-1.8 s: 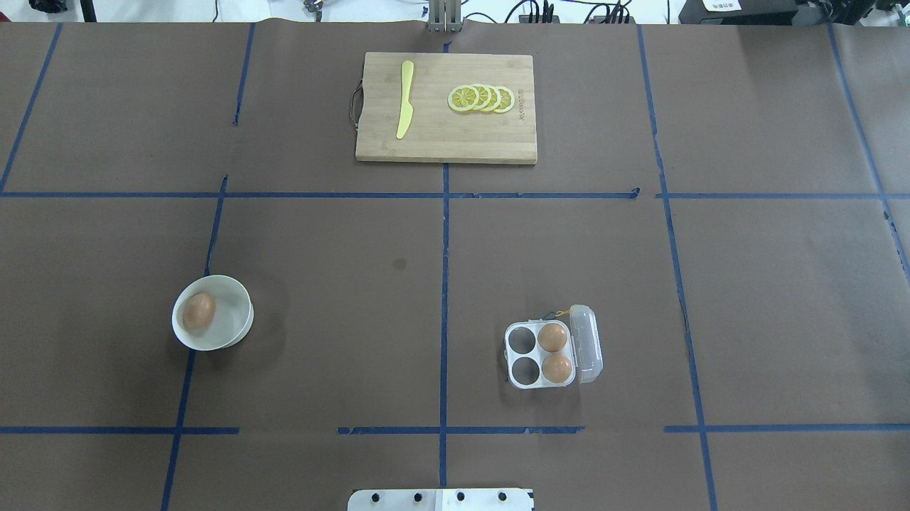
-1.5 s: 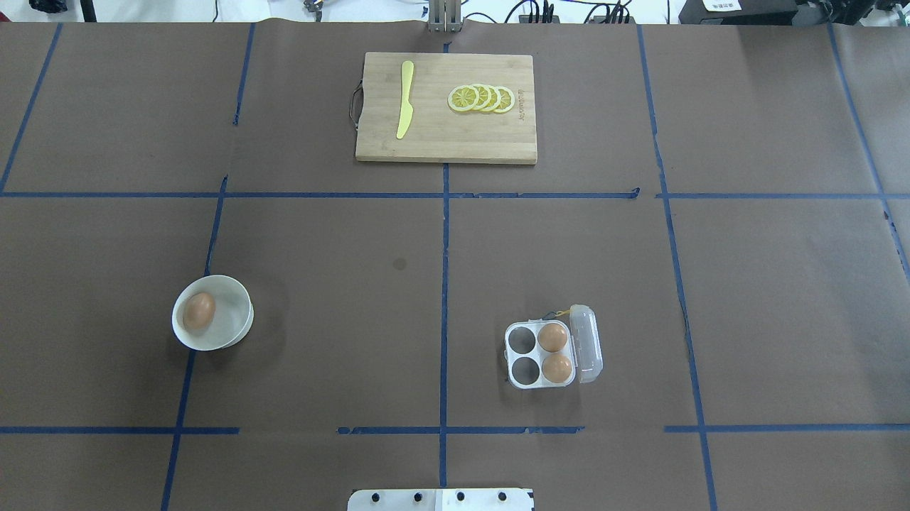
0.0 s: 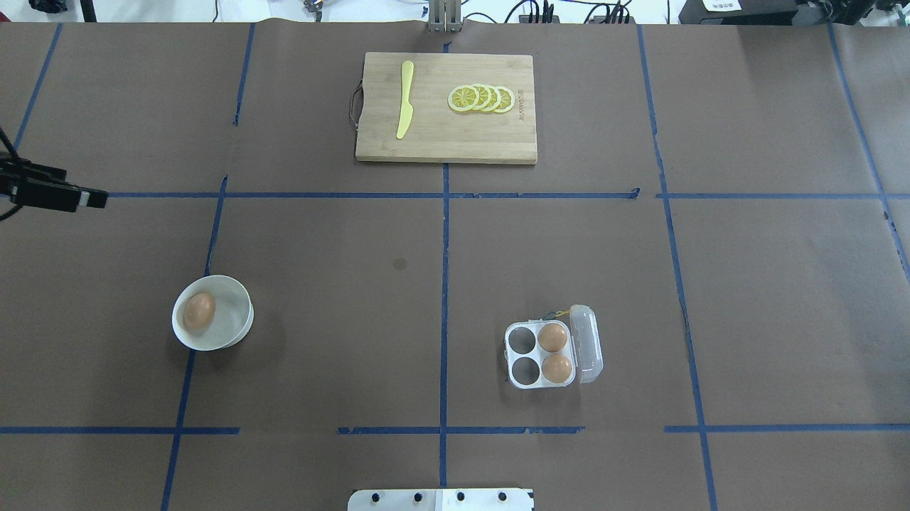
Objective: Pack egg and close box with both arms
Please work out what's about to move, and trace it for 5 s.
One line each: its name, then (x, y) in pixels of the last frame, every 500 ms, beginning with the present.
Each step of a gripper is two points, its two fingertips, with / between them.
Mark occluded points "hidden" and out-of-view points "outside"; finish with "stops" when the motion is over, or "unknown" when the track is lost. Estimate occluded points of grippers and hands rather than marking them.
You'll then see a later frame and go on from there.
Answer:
brown egg: (199, 311) (199, 311) (199, 311) (199, 308) (200, 307) (203, 304) (214, 307) (225, 309) (232, 310) (231, 306) (227, 276)
robot's left gripper: (68, 178)/(106, 200) (163, 263)/(204, 267) (187, 302)/(228, 303) (188, 309)/(229, 310) (185, 310)/(227, 311) (187, 313)/(228, 314) (200, 309)/(241, 310) (209, 306)/(246, 307) (209, 301)/(246, 303) (217, 299)/(243, 300) (209, 272)/(234, 277)

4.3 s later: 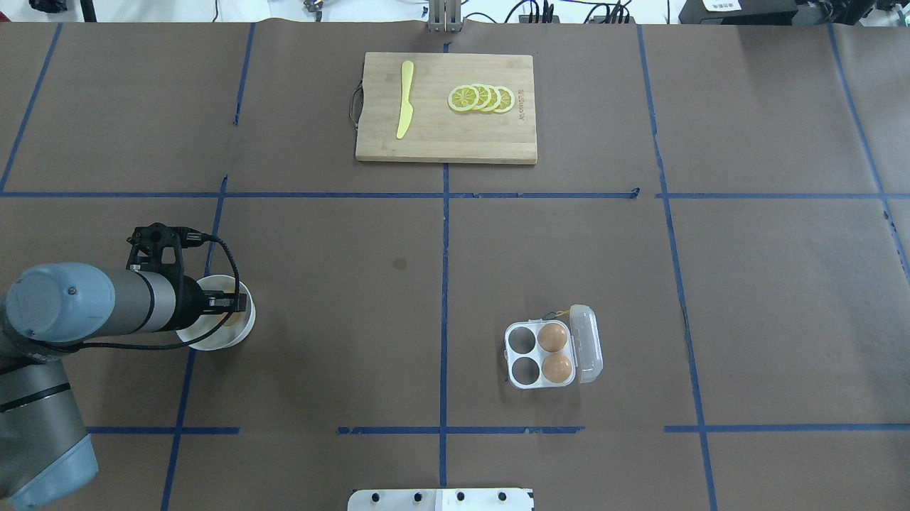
brown egg: (232, 309) (229, 291) (248, 250) (311, 225) (419, 264) (495, 317) (527, 346) (535, 356) (528, 369) stops
robot's left gripper: (215, 301)/(243, 302) (212, 285)/(238, 288) (236, 243)/(259, 254) (313, 214)/(331, 233) (437, 262)/(452, 288) (516, 319)/(529, 348) (531, 340)/(542, 368) (530, 344)/(542, 372) (528, 338)/(545, 381) (517, 315)/(541, 371) (478, 271)/(506, 323)

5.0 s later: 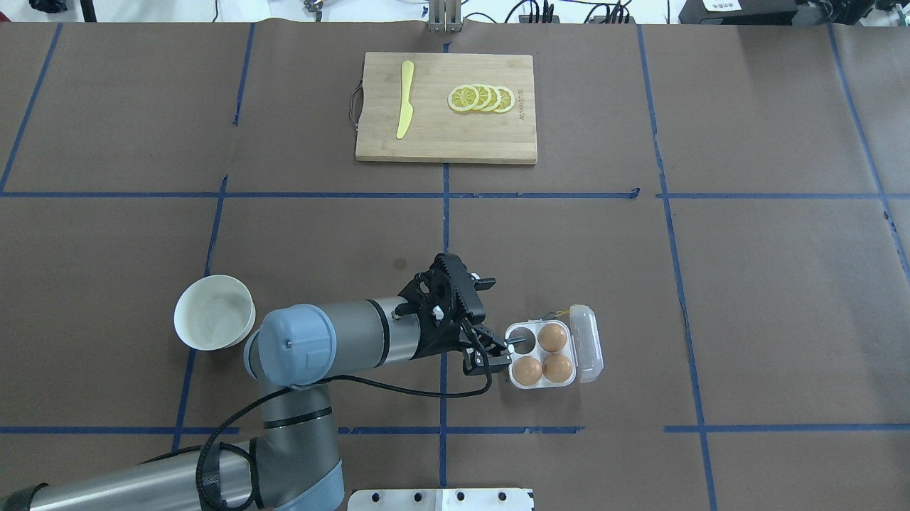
robot's left gripper: (475, 267)/(503, 319) (336, 156)/(378, 198) (117, 53)/(174, 92) outside outside outside outside outside outside stops
robot's right gripper: outside outside outside outside outside outside (891, 225)/outside (787, 258)/(796, 259) (639, 284)/(639, 284) (544, 322)/(544, 322) (556, 320)/(556, 320)

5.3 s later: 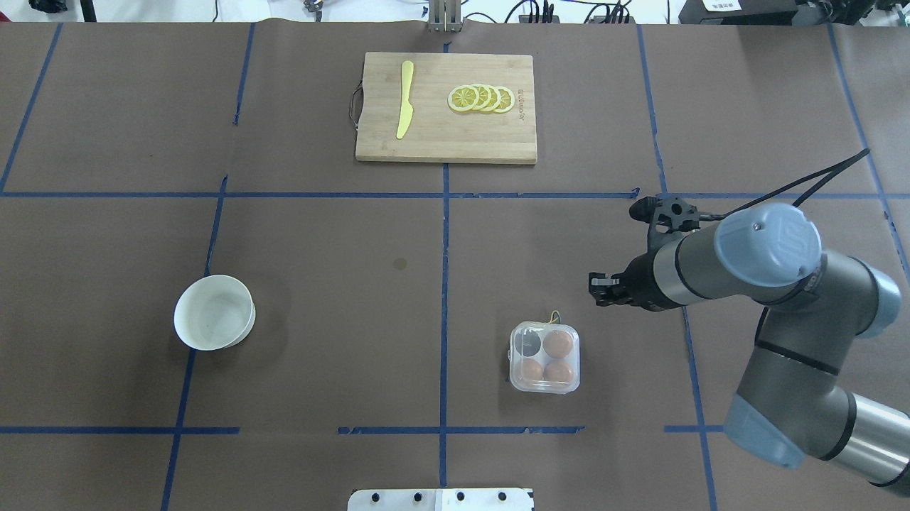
robot's right gripper: (604, 300)/(604, 300) (754, 273)/(754, 273) outside outside outside outside outside stops

